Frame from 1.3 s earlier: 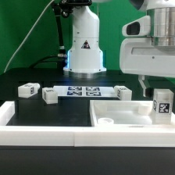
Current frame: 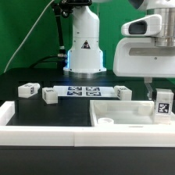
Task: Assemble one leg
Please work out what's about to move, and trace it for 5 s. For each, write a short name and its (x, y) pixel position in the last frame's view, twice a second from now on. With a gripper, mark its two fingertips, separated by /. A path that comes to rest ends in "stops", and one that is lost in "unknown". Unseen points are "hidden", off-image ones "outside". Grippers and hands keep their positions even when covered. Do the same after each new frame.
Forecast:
white table leg with tags: (164, 107) (162, 107) (162, 107) (162, 107) (162, 107) (162, 107) (162, 107) (160, 107) (159, 107) (160, 108) (163, 108)
gripper: (157, 99)/(172, 100) (156, 98)/(169, 101) (159, 97)/(166, 101) (162, 97)/(164, 101) (156, 95)/(172, 104) (150, 95)/outside (144, 97)/outside (151, 98)/(170, 99) (153, 98)/(168, 100) (153, 98)/(164, 101) (161, 98)/(163, 101)

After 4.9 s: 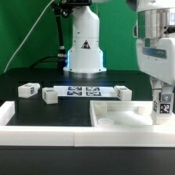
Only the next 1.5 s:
gripper: (160, 98)/(164, 101) (161, 98)/(160, 102) (160, 96)/(163, 104) (156, 96)/(168, 104)

